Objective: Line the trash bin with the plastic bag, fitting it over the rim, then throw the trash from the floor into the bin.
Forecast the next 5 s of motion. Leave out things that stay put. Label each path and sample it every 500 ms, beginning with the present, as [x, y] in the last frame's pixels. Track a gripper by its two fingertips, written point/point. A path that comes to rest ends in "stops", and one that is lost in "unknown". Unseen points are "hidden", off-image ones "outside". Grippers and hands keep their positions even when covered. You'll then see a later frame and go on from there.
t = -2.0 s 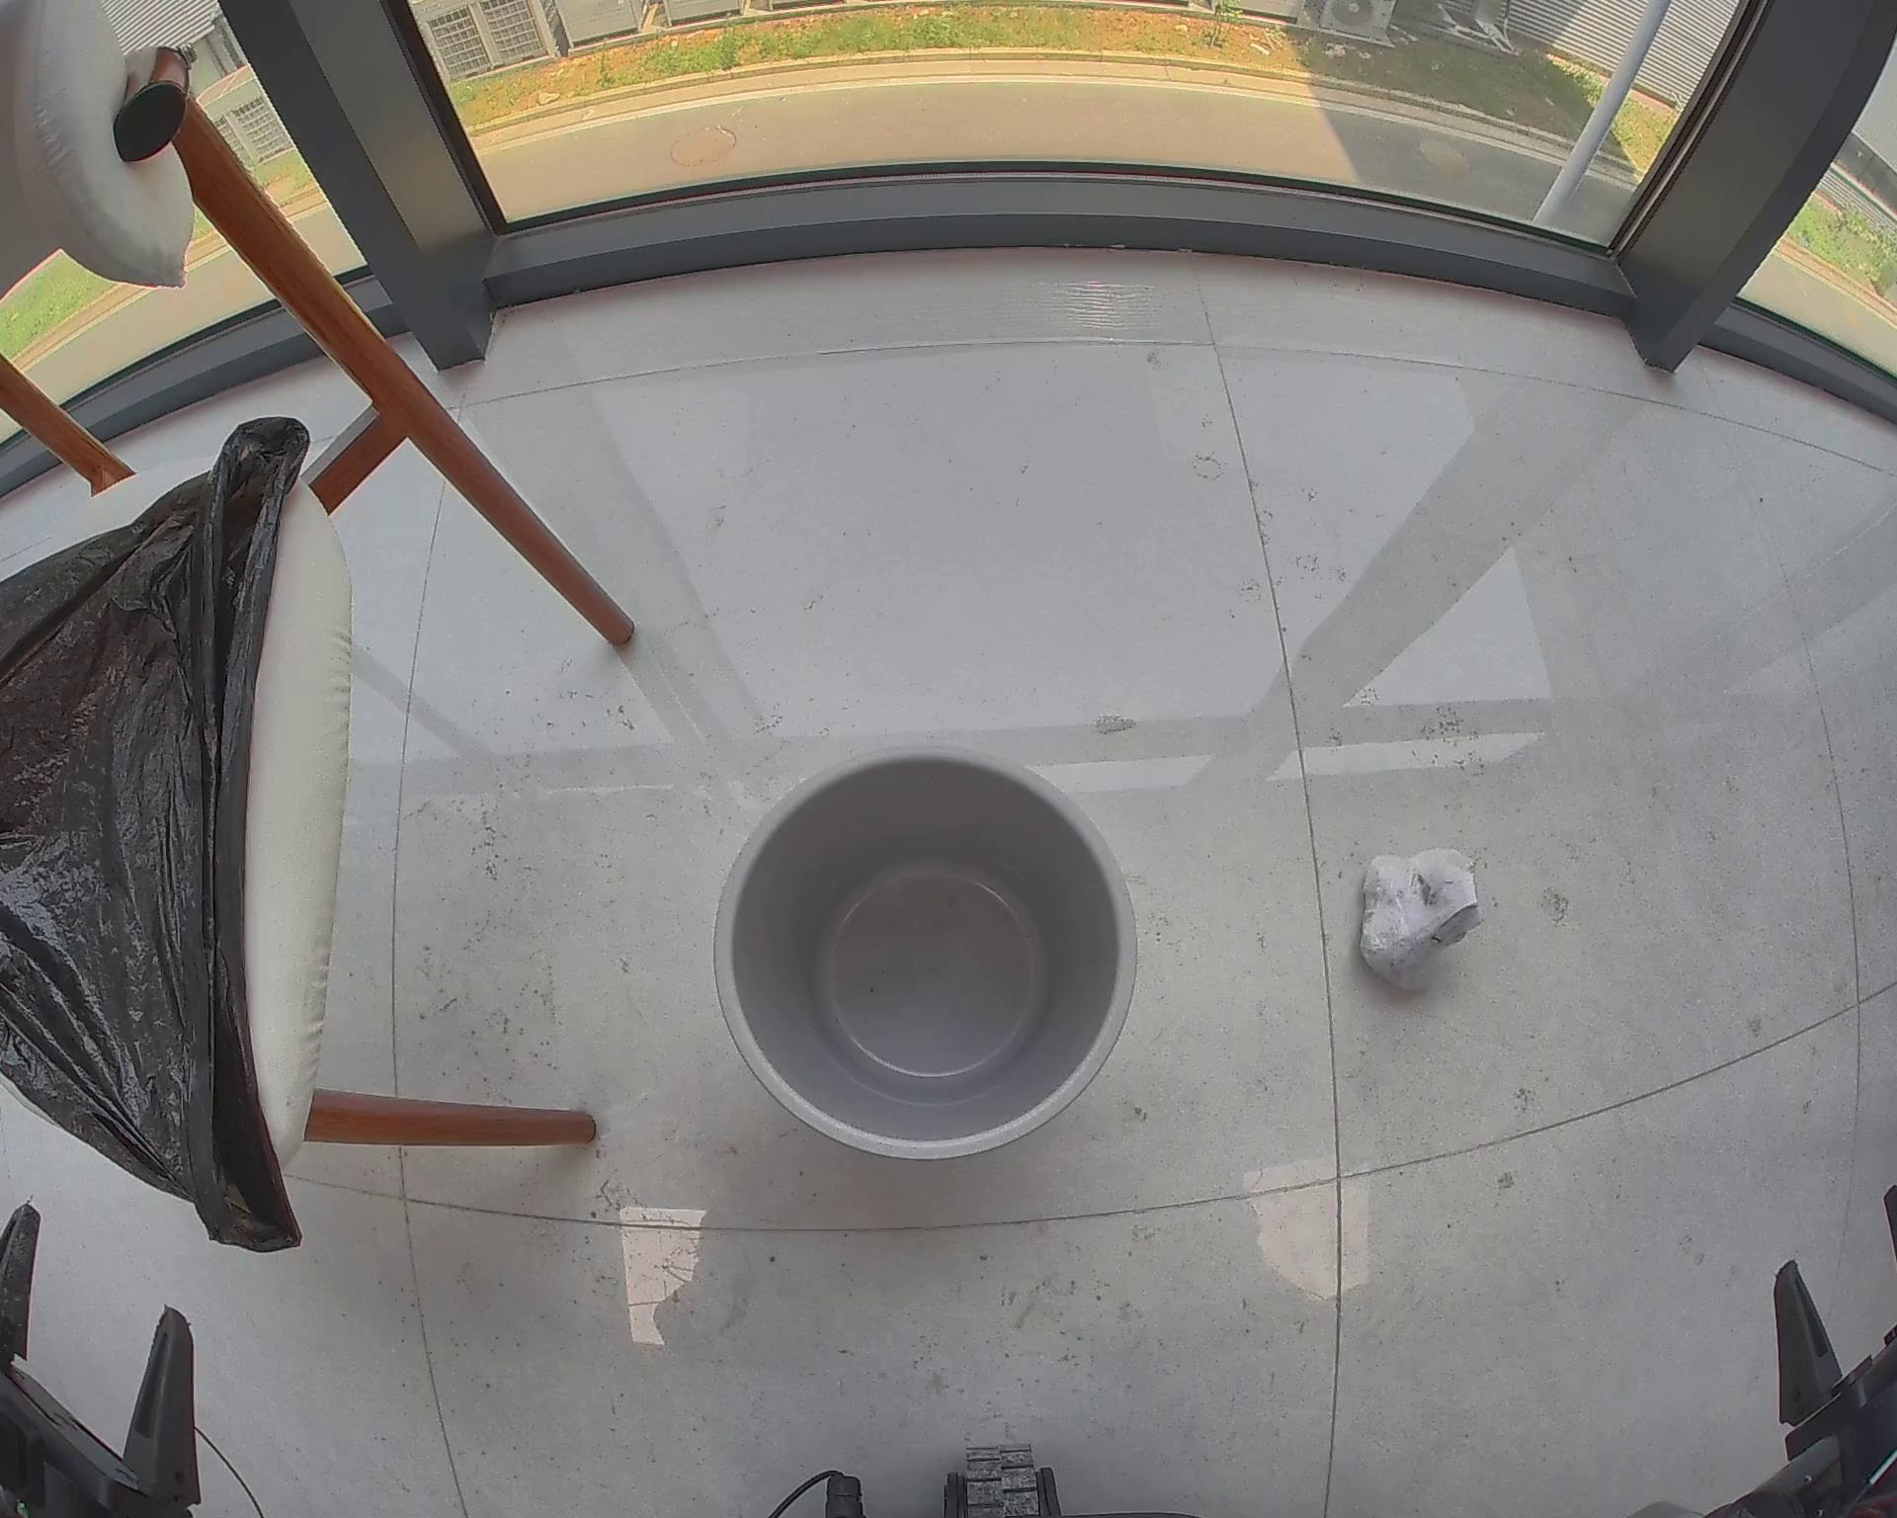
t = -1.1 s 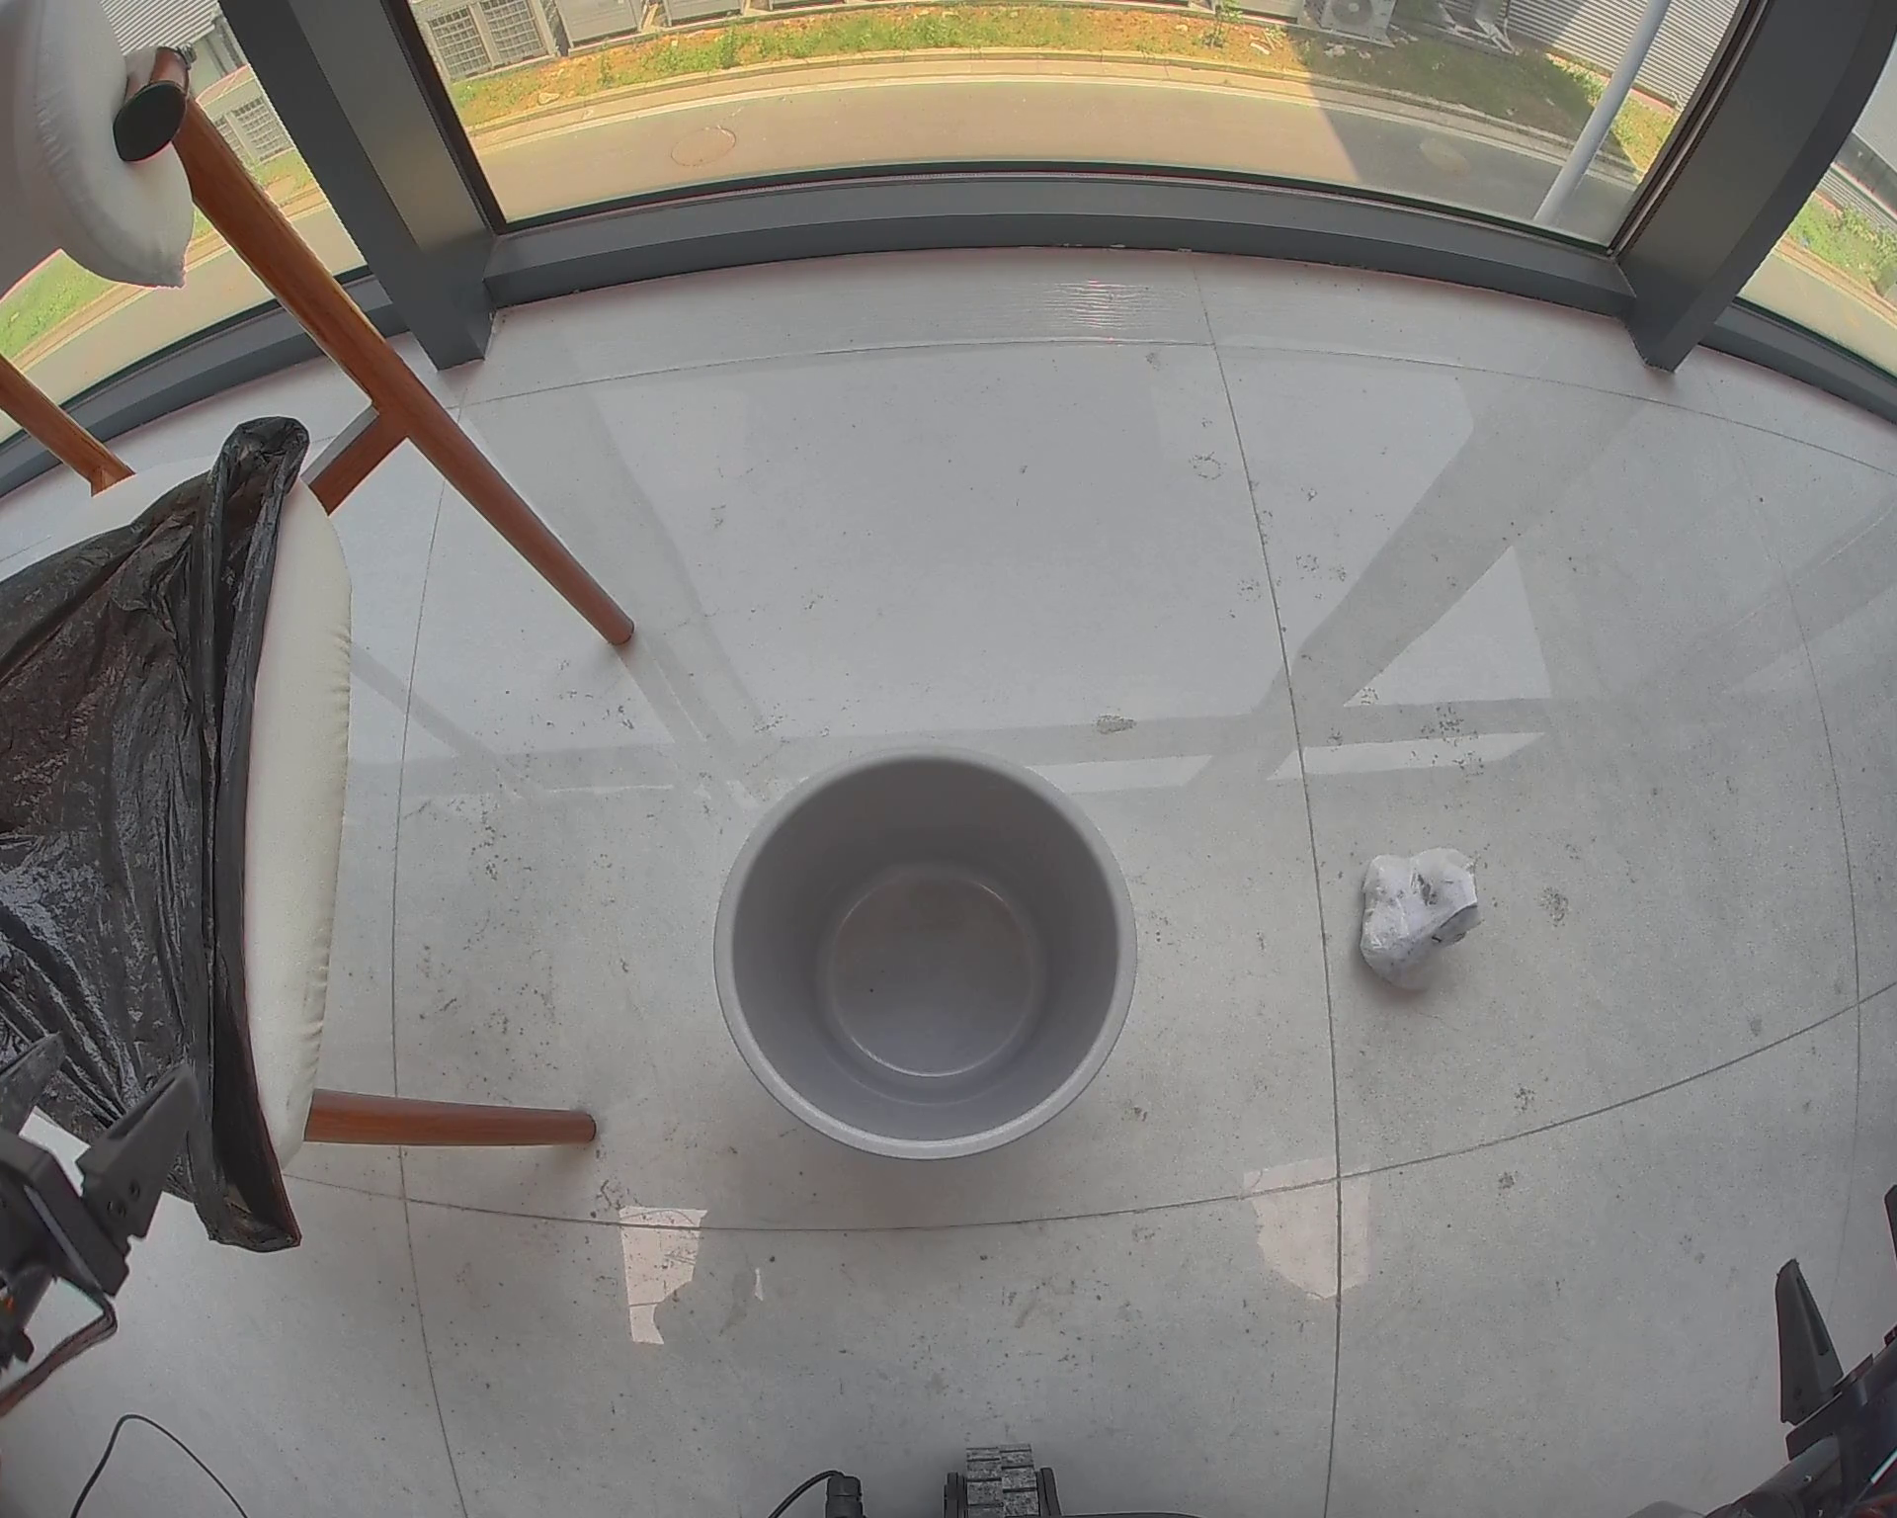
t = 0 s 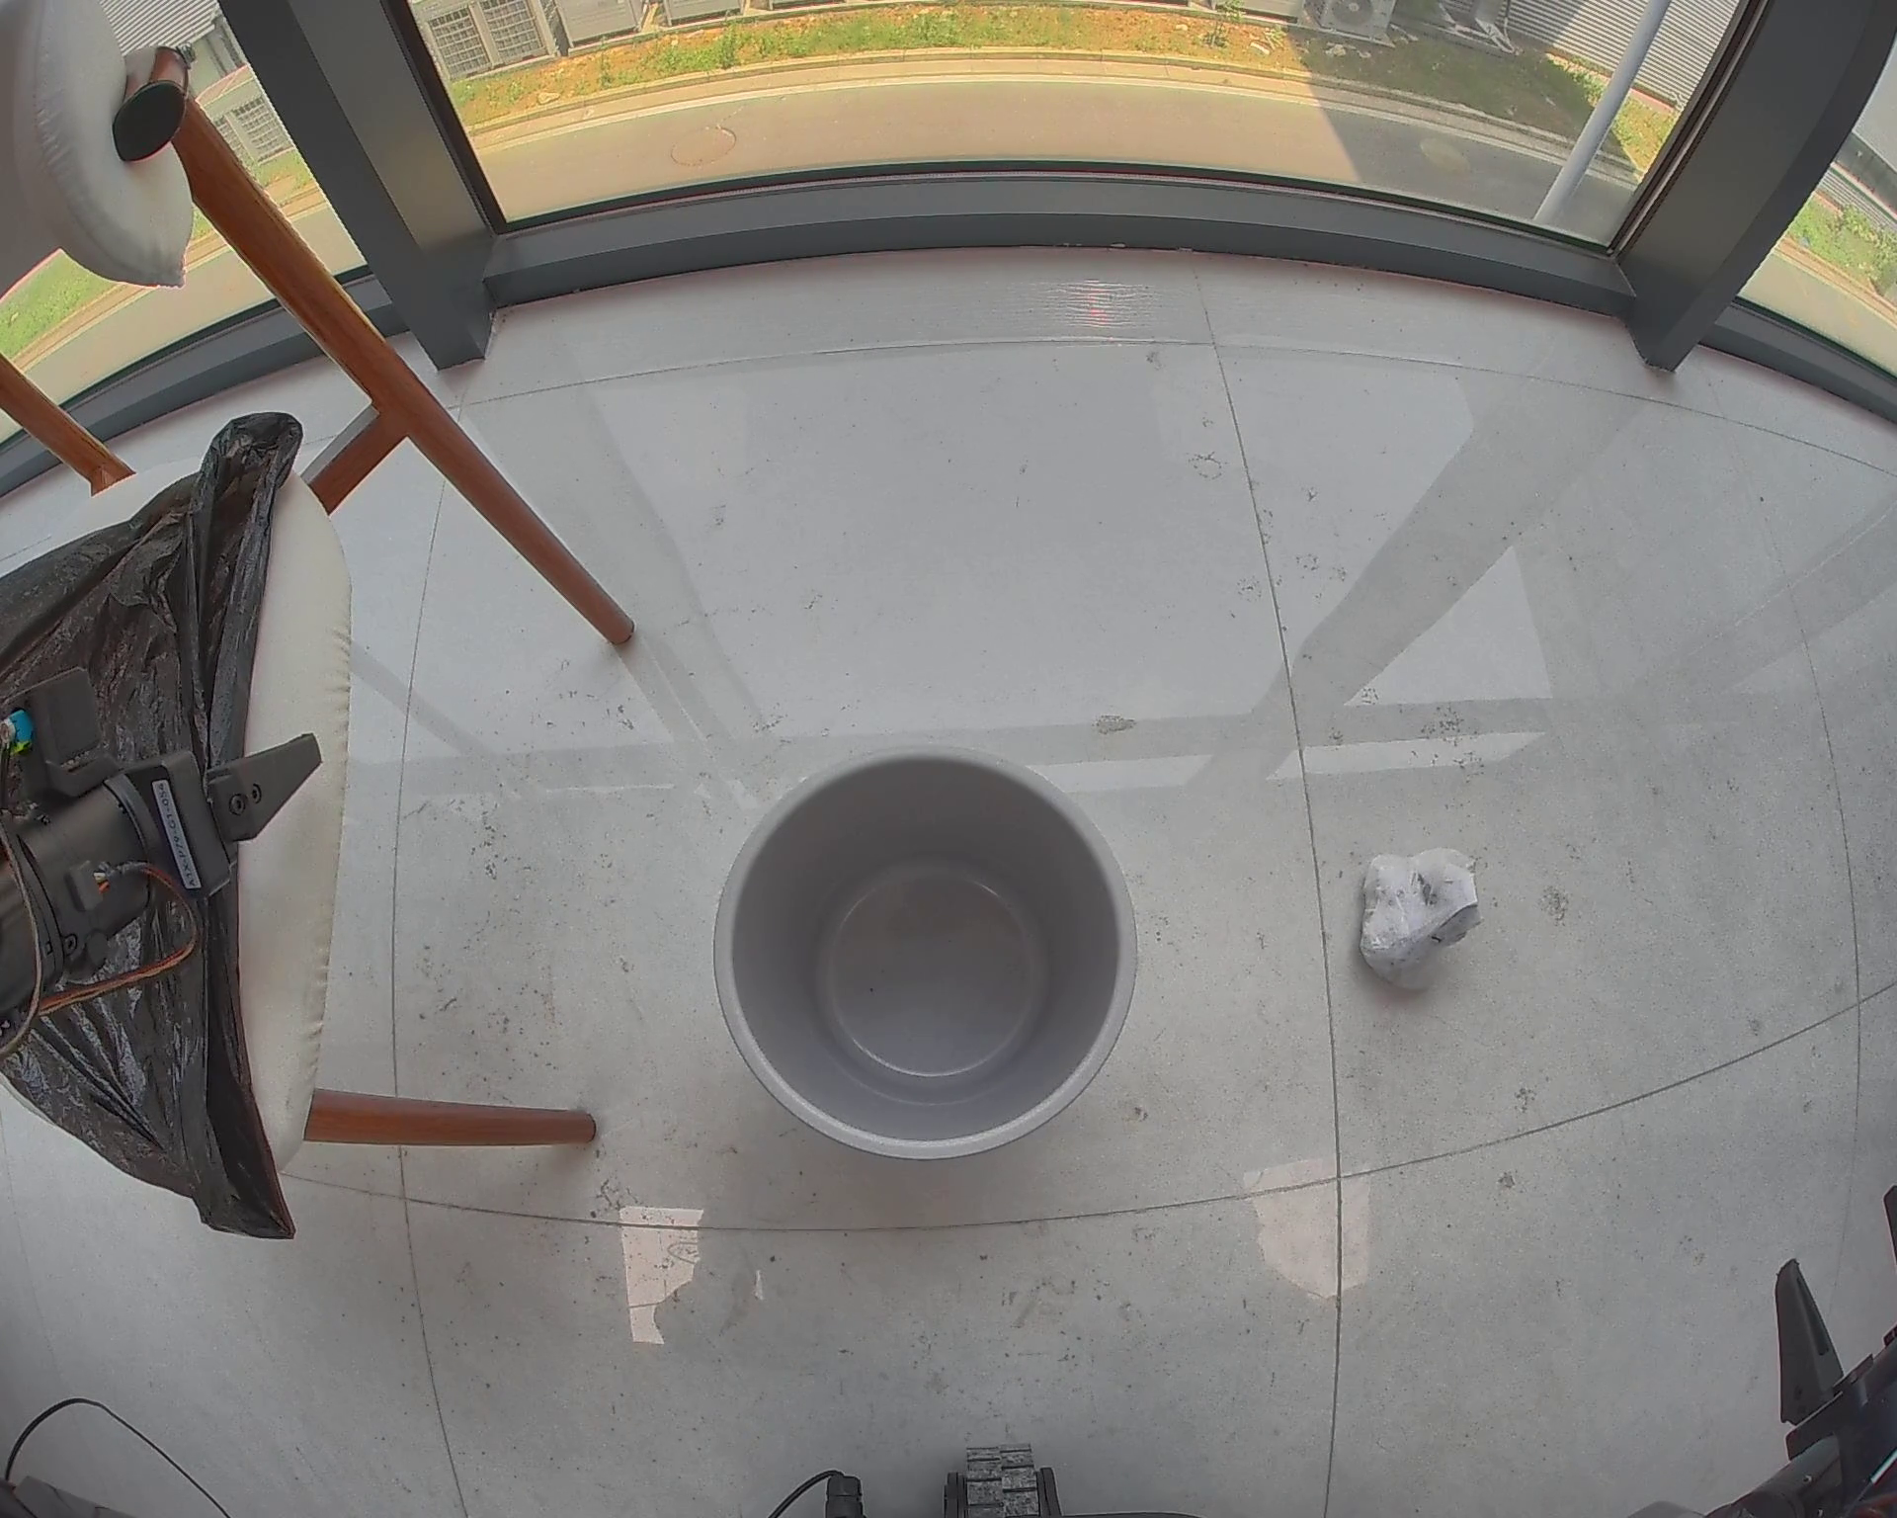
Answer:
black plastic bag: [124, 830] [122, 827] [122, 830] [124, 830] [201, 919] [196, 949] [249, 866] [379, 845] [786, 845] [925, 889] [854, 904]
robot's left gripper: [185, 783]/[309, 753] [192, 784]/[317, 754] [239, 797]/[253, 793] [246, 781]/[258, 774] [278, 744]/[282, 732] [254, 716]/[251, 701] [307, 595]/[301, 579] [495, 547]/[484, 524] [985, 790]/[983, 768] [937, 854]/[930, 842] [775, 785]/[766, 773]

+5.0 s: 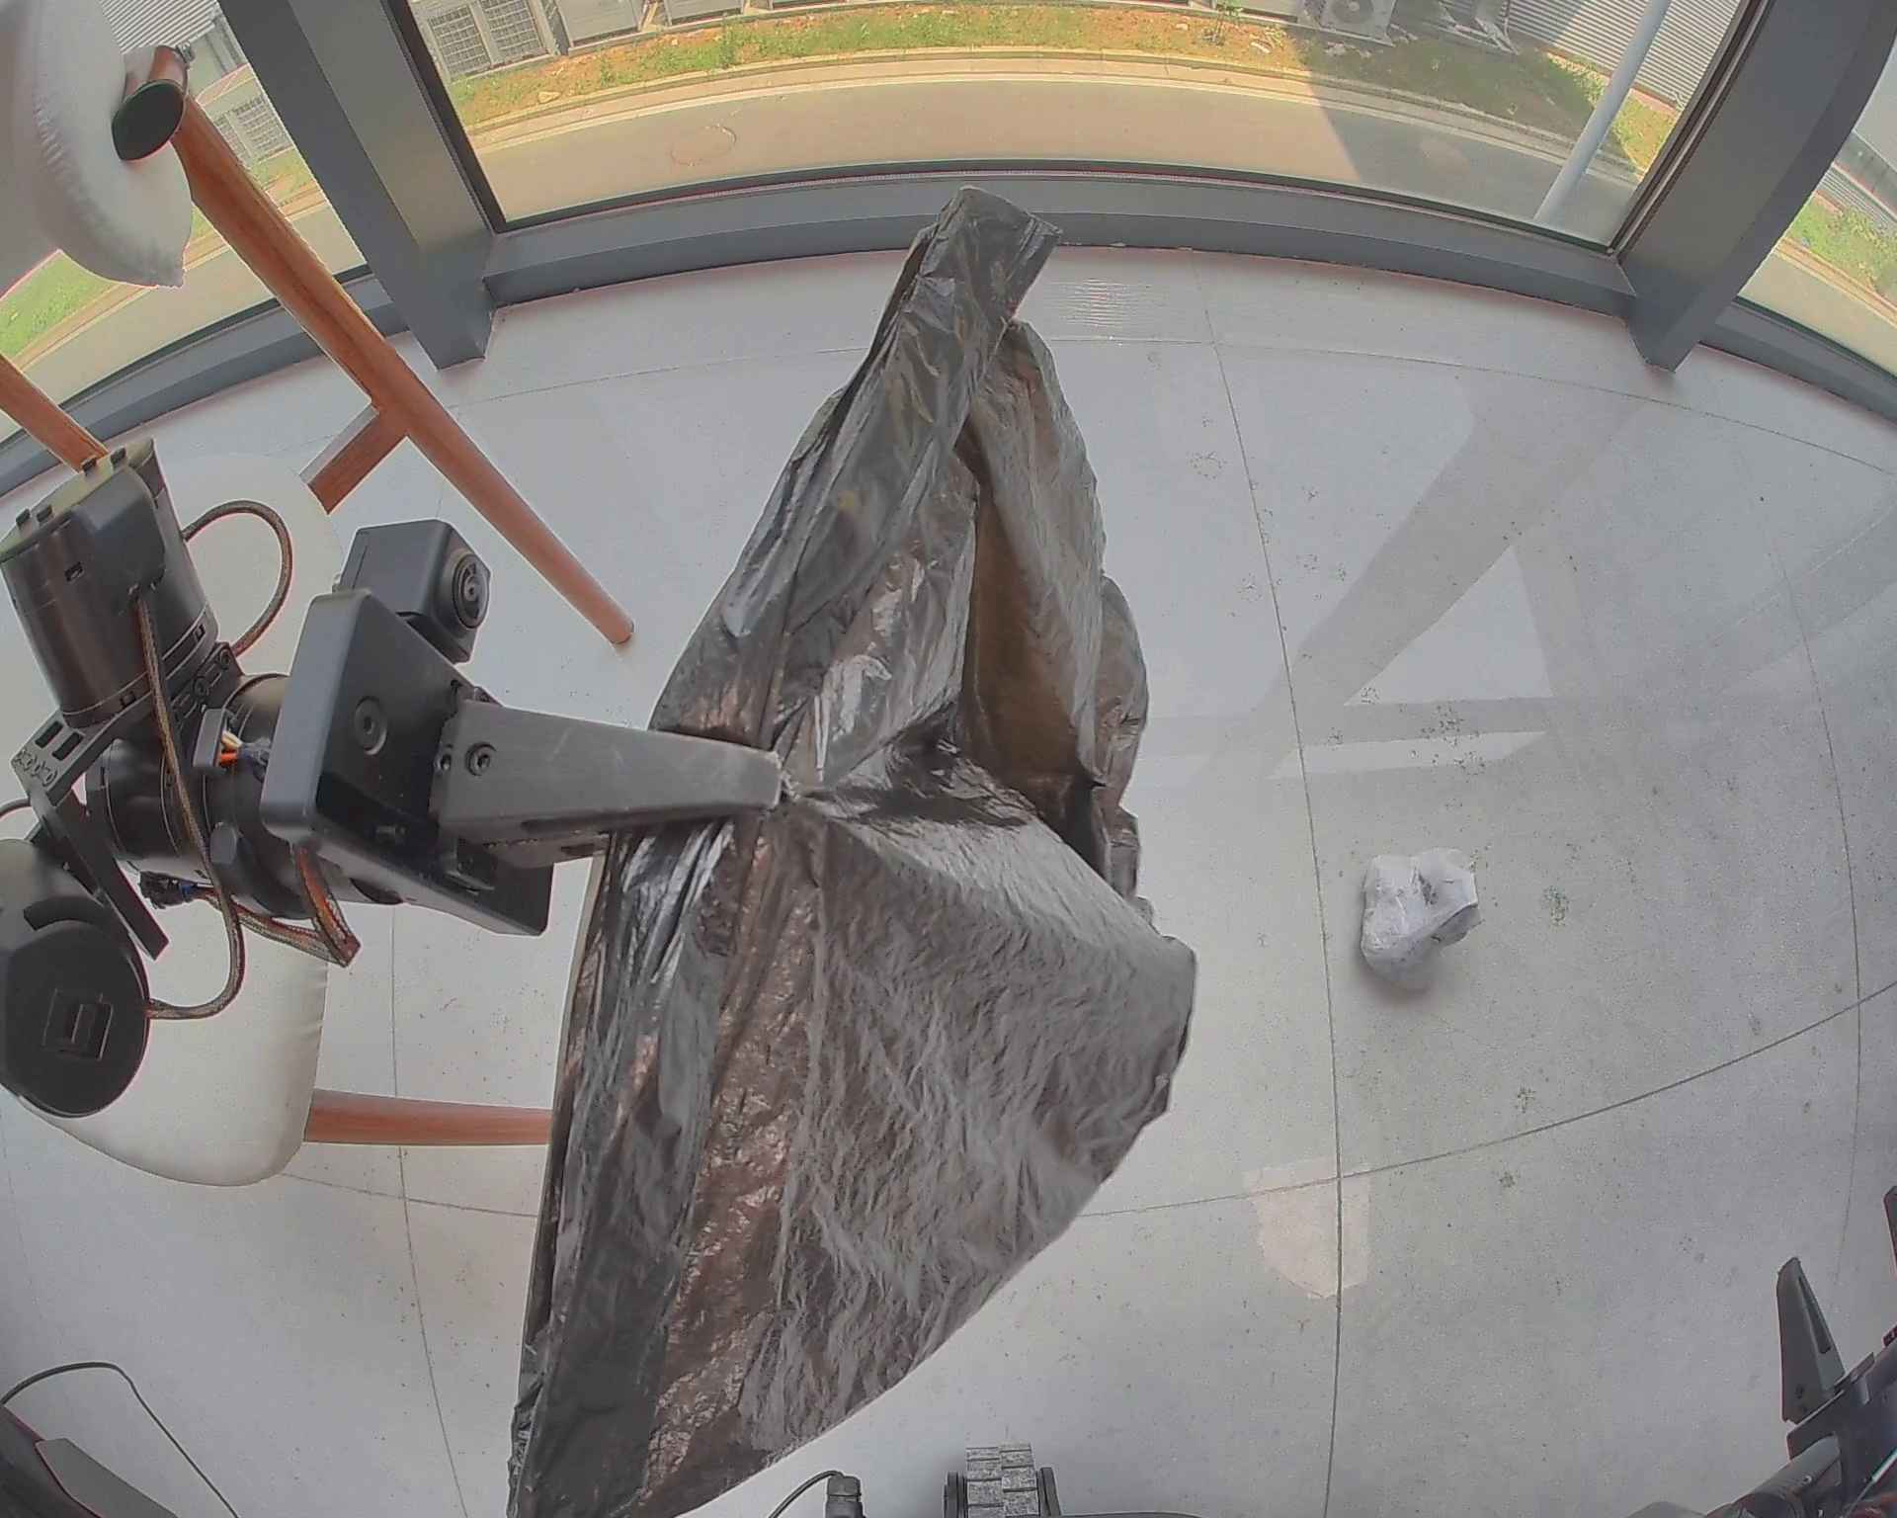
black plastic bag: [854, 904] [824, 894] [865, 919] [897, 909] [900, 924] [901, 943] [931, 943] stops
robot's left gripper: [775, 785]/[766, 773] [772, 820]/[765, 812] [879, 862]/[878, 855] [903, 804]/[906, 796] [902, 866]/[911, 864] [880, 976]/[889, 985] [936, 980]/[946, 994] [954, 992]/[964, 1006] stops
robot's right gripper: [1791, 1262]/[1888, 1199] [1791, 1262]/[1888, 1199] [1791, 1262]/[1888, 1199] [1792, 1261]/[1888, 1199] [1792, 1261]/[1889, 1199] [1793, 1260]/[1889, 1199] [1823, 1230]/outside [1853, 994]/[1860, 1021] [1413, 761]/[1522, 895] [1114, 740]/[1272, 865] [1082, 752]/[1234, 864]

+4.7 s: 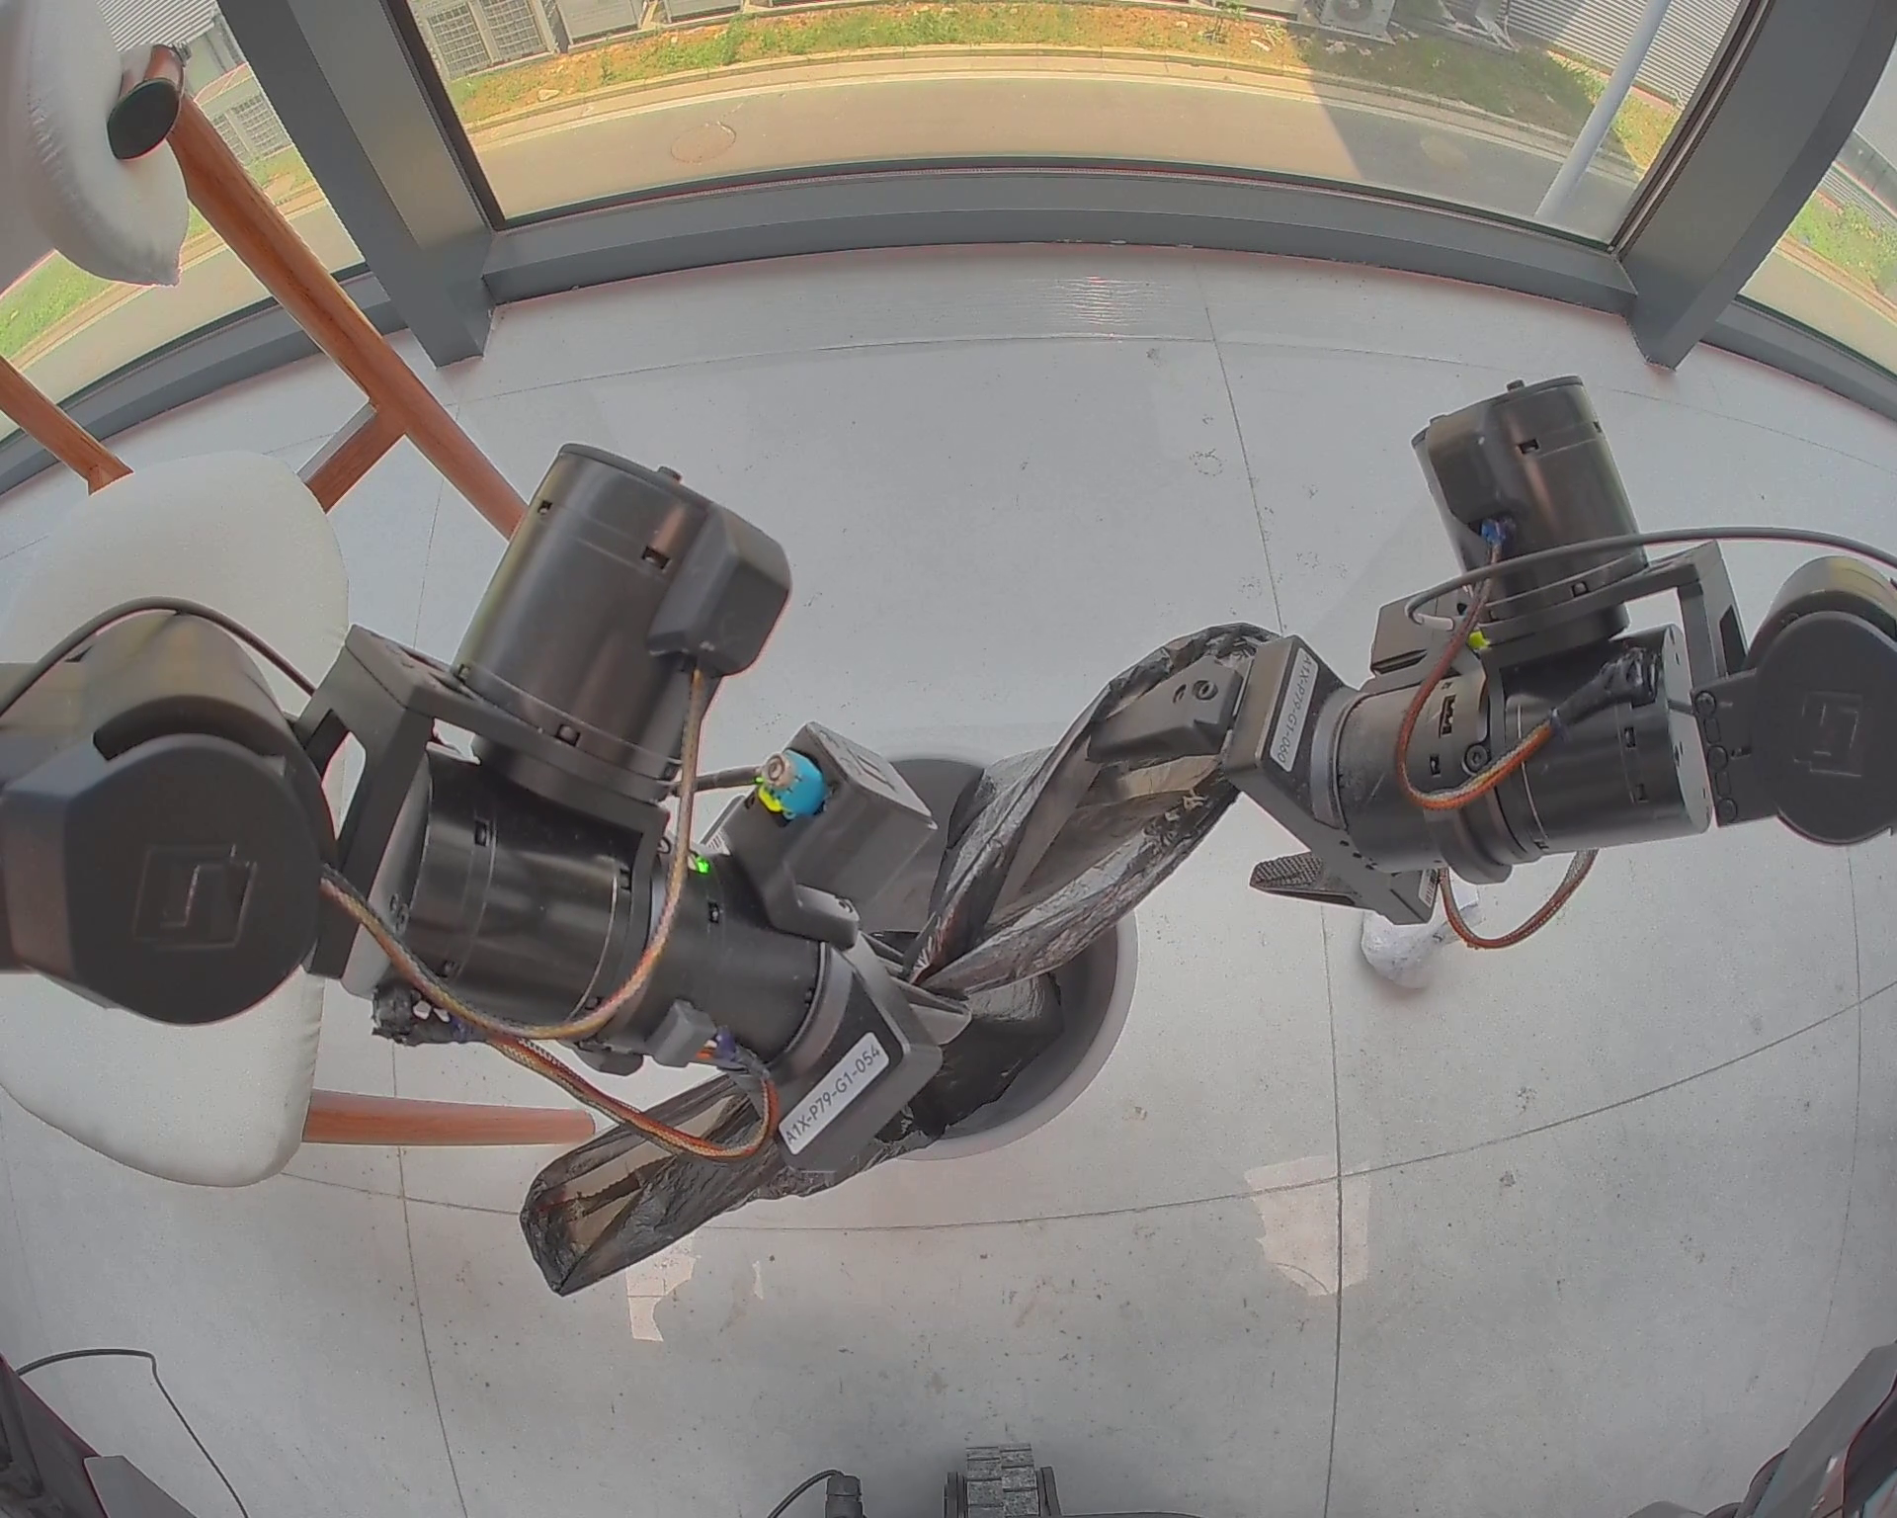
black plastic bag: [937, 958] [932, 958] [935, 960] [947, 971] [967, 987] [975, 993] [976, 987] [977, 977] [978, 967] [969, 939] [960, 912]
robot's left gripper: [948, 1008]/[958, 1022] [944, 1006]/[954, 1019] [982, 981]/[992, 994] [987, 1006]/[997, 1017] [921, 983]/[1063, 1115] [912, 979]/[1053, 1097] [904, 972]/[1056, 1075] [974, 1024]/[984, 1030] [951, 940]/[959, 944] [866, 750]/[874, 752] [840, 682]/[849, 683]
robot's right gripper: [1096, 758]/[1254, 878] [1120, 777]/[1177, 819] [1118, 841]/[1125, 844] [1111, 837]/[1118, 839] [1142, 850]/[1148, 851] [1132, 851]/[1139, 852] [1142, 856]/[1148, 857] [1153, 853]/[1159, 854] [1151, 858]/[1157, 859] [1146, 867]/[1152, 867] [1217, 882]/[1223, 881]

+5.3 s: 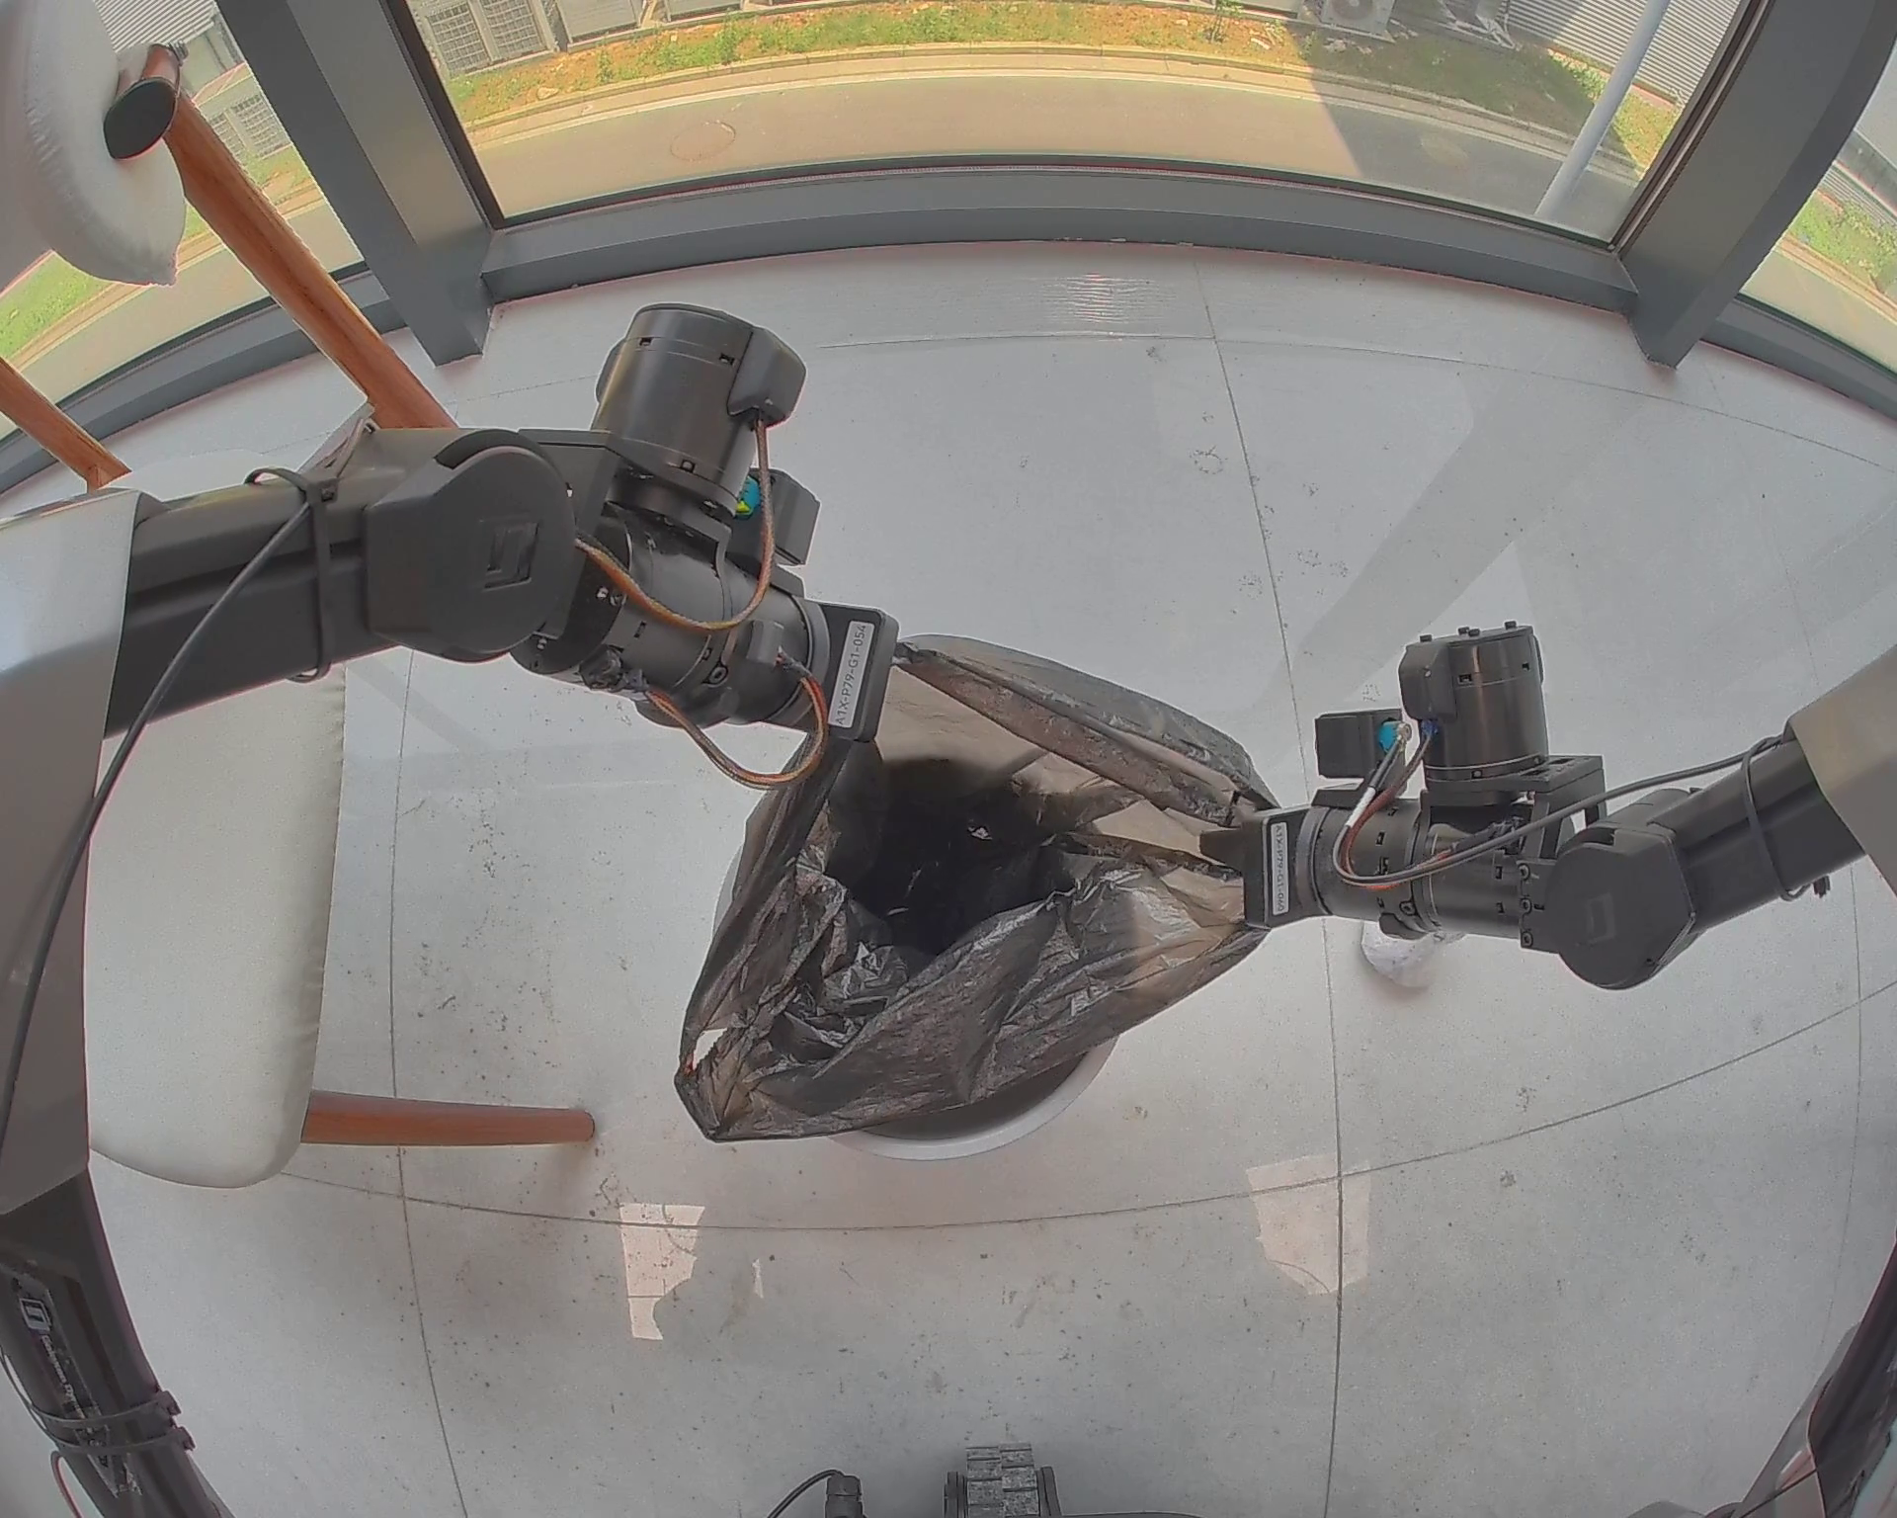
black plastic bag: [954, 895] [954, 898] [954, 898] [953, 898] [952, 900] [953, 911] [952, 919] [940, 916] [928, 913] [910, 898] [925, 913]
robot's left gripper: [847, 695]/[856, 696] [852, 715]/[860, 716] [851, 714]/[860, 716] [850, 712]/[858, 713] [847, 711]/[856, 712] [842, 713]/[851, 715] [797, 724]/[805, 726] [768, 743]/[776, 745] [716, 753]/[724, 755] [681, 729]/[690, 732] [623, 744]/[769, 795]
robot's right gripper: [1205, 855]/[1212, 854] [1123, 975]/[1244, 948] [1008, 1037]/[1145, 1089] [936, 1028]/[1075, 1094] [926, 973]/[1055, 1053] [995, 983]/[1001, 987] [1071, 1069]/[1077, 1073] [1069, 1065]/[1151, 1107] [1094, 969]/[1230, 1047] [1123, 934]/[1256, 1020] [1145, 937]/[1277, 1024]

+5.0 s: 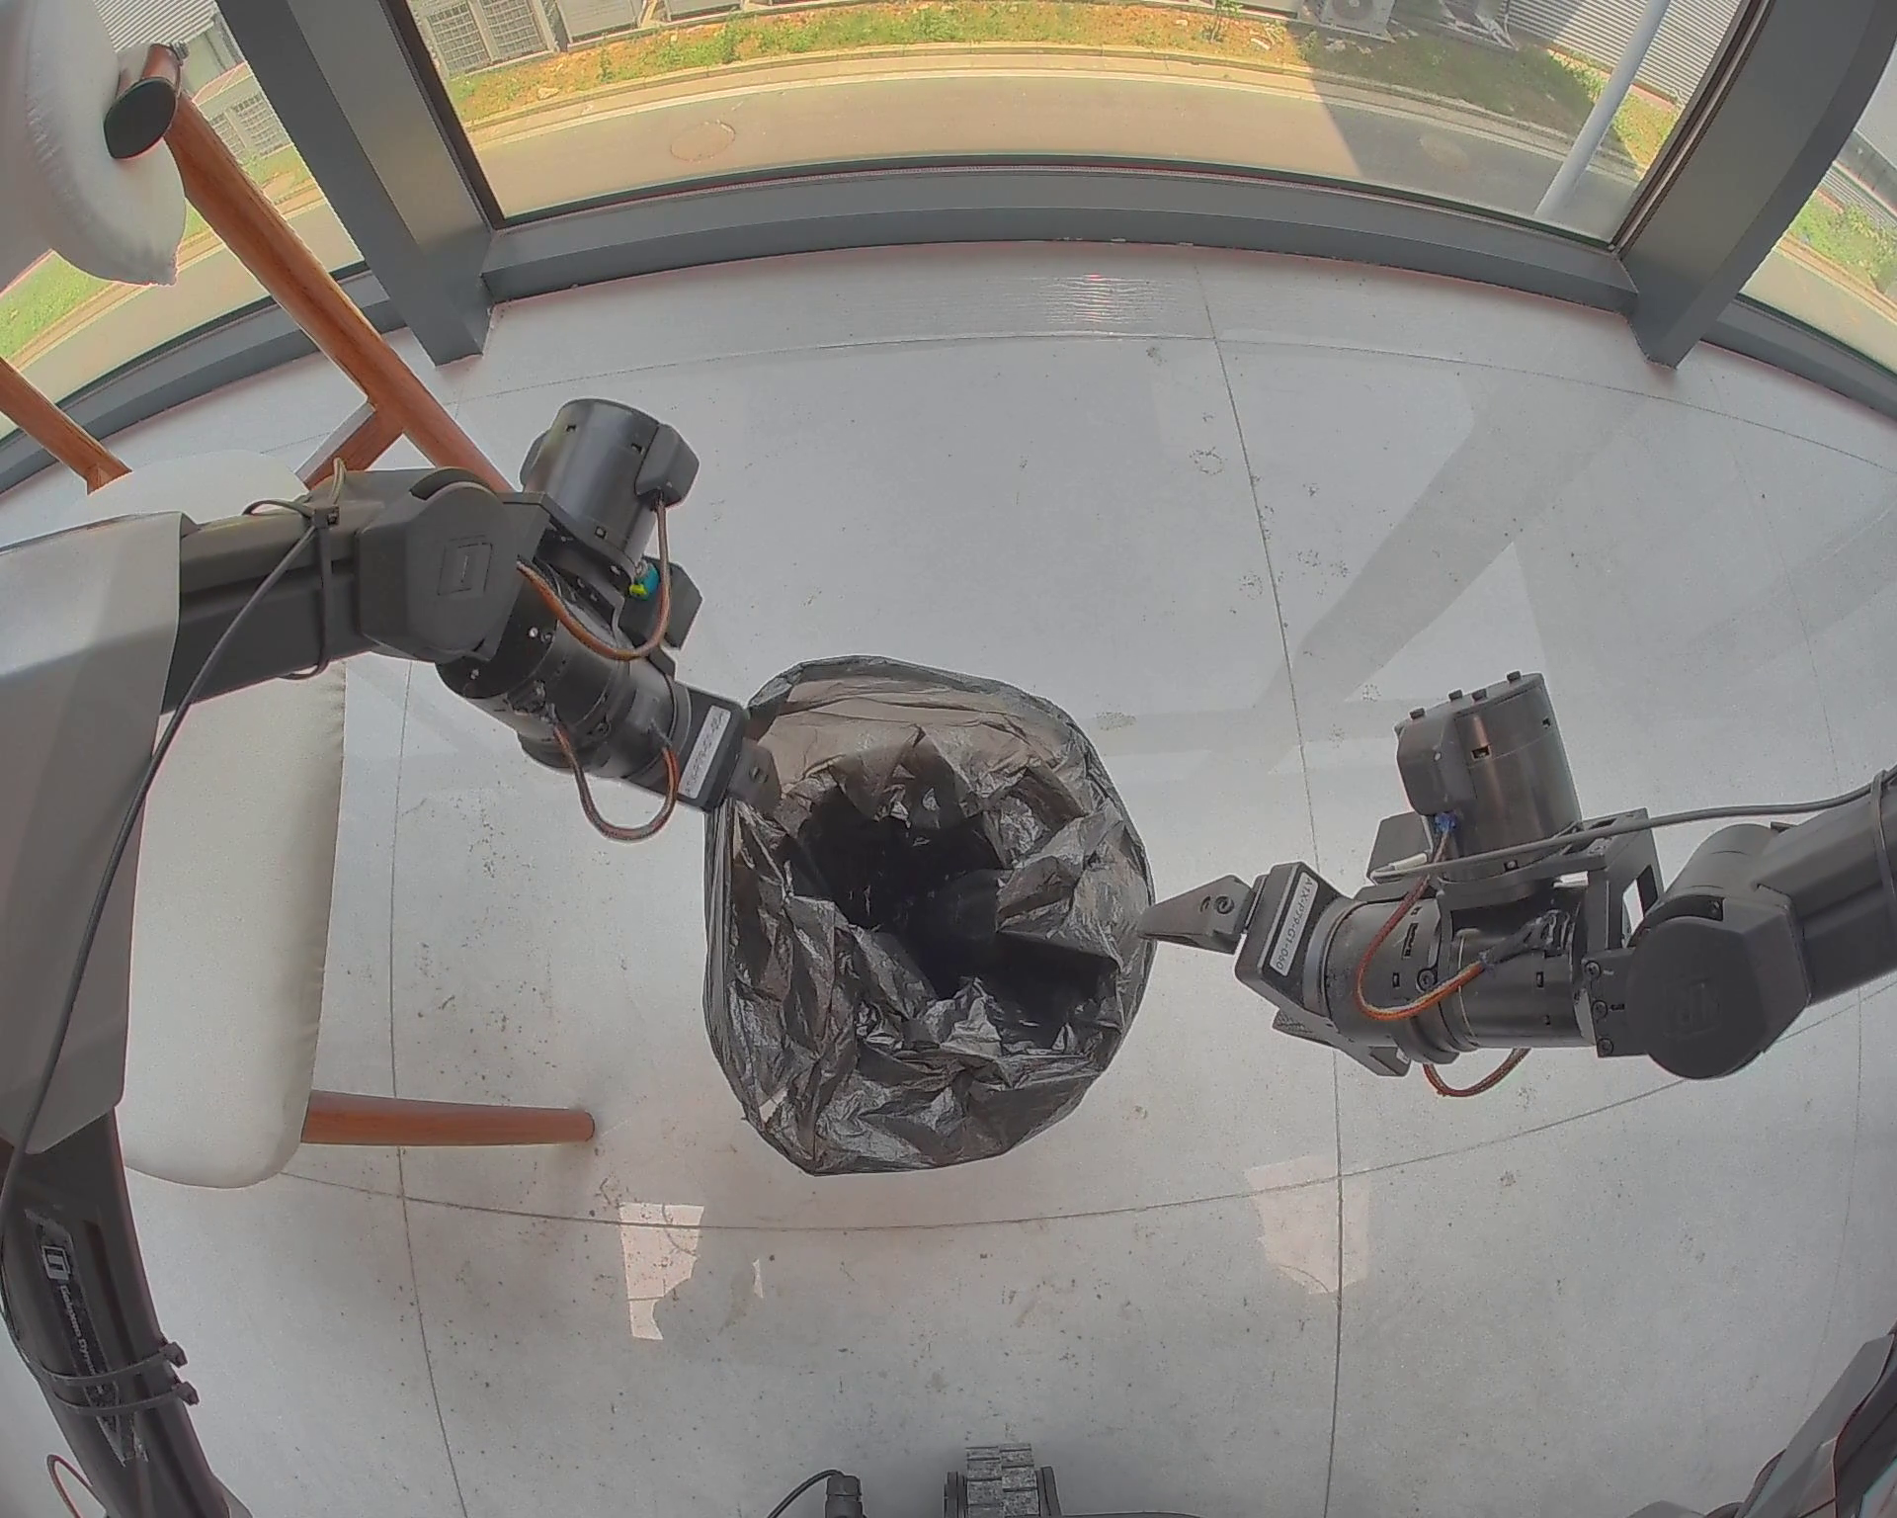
black plastic bag: [925, 913] [925, 913] [929, 924] [933, 935] [899, 895] [856, 842] [797, 789] [762, 847] [761, 982] [759, 1068] [759, 1073]
crumpled white paper: hidden hidden hidden [1417, 913] [1393, 885] [1364, 850] [1322, 821] [1299, 865] [1305, 969] [1307, 1030] [1306, 1034]
robot's left gripper: [623, 744]/[769, 795] [595, 794]/[739, 847] [562, 817]/[703, 869] [565, 768]/[717, 807] [589, 736]/[766, 763] [615, 663]/[794, 638] [597, 589]/[777, 566] [584, 539]/[766, 512] [584, 565]/[769, 537] [597, 580]/[785, 555] [594, 580]/[783, 555]
robot's right gripper: [1145, 937]/[1277, 1024] [1147, 941]/[1279, 1027] [1150, 937]/[1281, 1024] [1252, 898]/[1376, 968] [1439, 942]/[1548, 982] [1443, 940]/[1548, 969] [1400, 873]/[1504, 903] [1366, 889]/[1473, 915] [1356, 928]/[1462, 950] [1315, 981]/[1419, 998] [1282, 1035]/[1381, 1045]

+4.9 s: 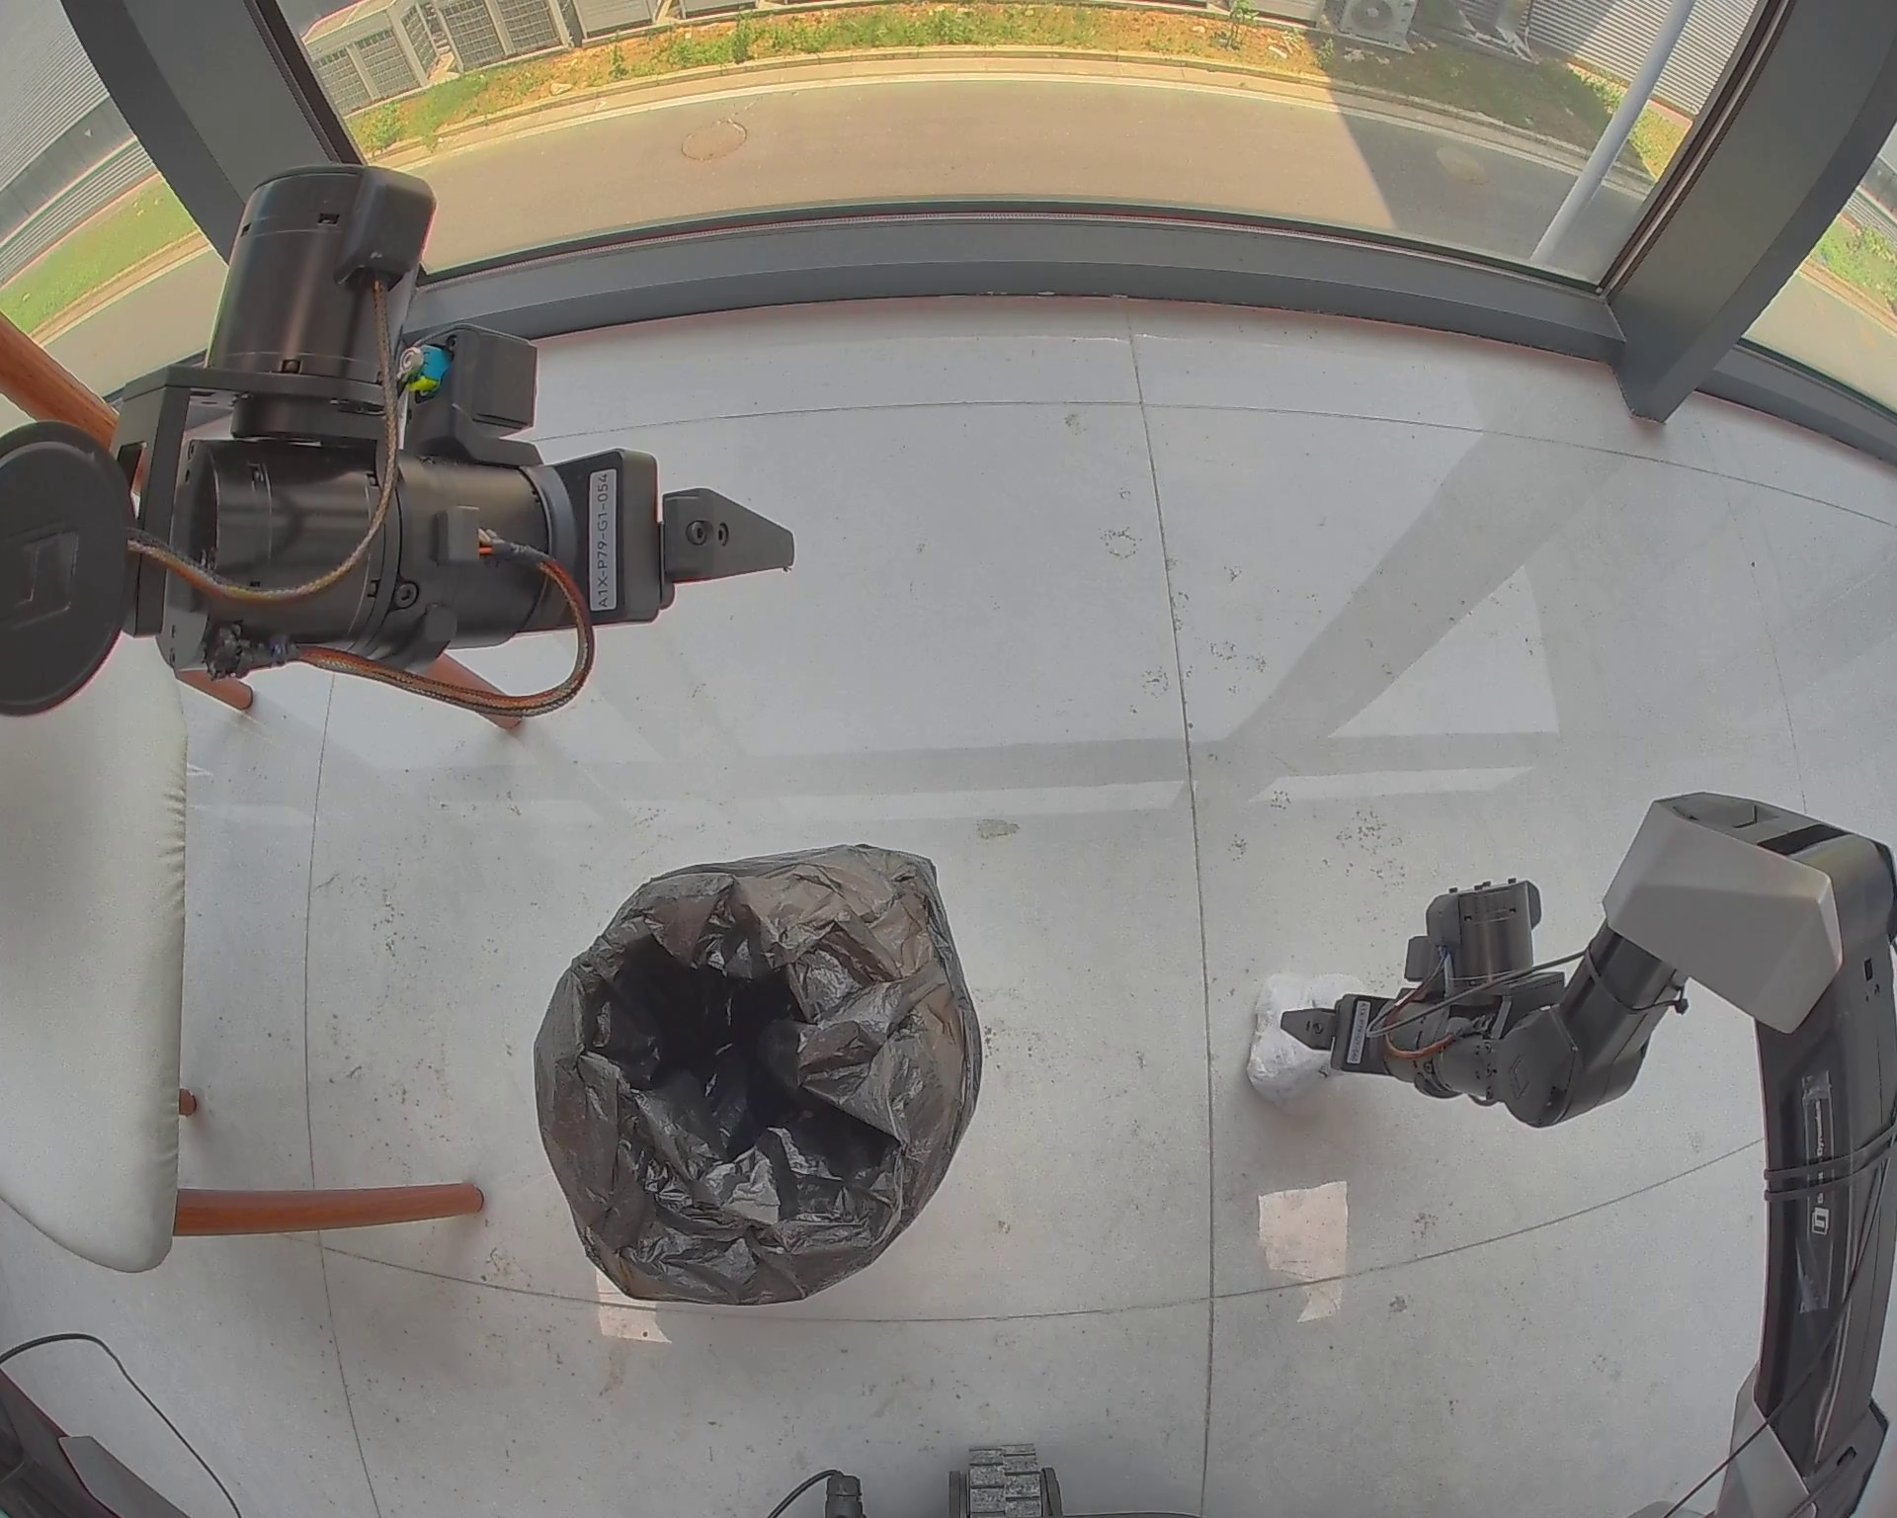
black plastic bag: [759, 1073] [759, 1073] [811, 1073] [898, 1073] [979, 1092] [1011, 1100] stops
crumpled white paper: [1307, 1035] [1299, 1029] [1297, 994] [1280, 970] [1117, 972] [1038, 1010] [1022, 1052] [1012, 1082] stops
robot's left gripper: [594, 580]/[782, 555] [592, 579]/[781, 552] [581, 560]/[772, 531] [616, 547]/[819, 520] [827, 465]/[1103, 435] [936, 469]/[1268, 403] [908, 470]/[1235, 398] [630, 532]/[872, 419] [141, 979]/[84, 1109] [11, 1166]/[68, 1202] [85, 1308]/[173, 1346]
robot's right gripper: [1288, 1026]/[1389, 1038] [1328, 1033]/[1335, 1033] [1388, 935]/[1396, 936] [1343, 943]/[1352, 945] [1147, 907]/[1157, 909] [1101, 980]/[1112, 981] [1048, 1034]/[1209, 1041] [1367, 953]/[1490, 993] [1667, 985]/[1737, 1032] [1806, 1063]/[1873, 1096] [1823, 1185]/outside

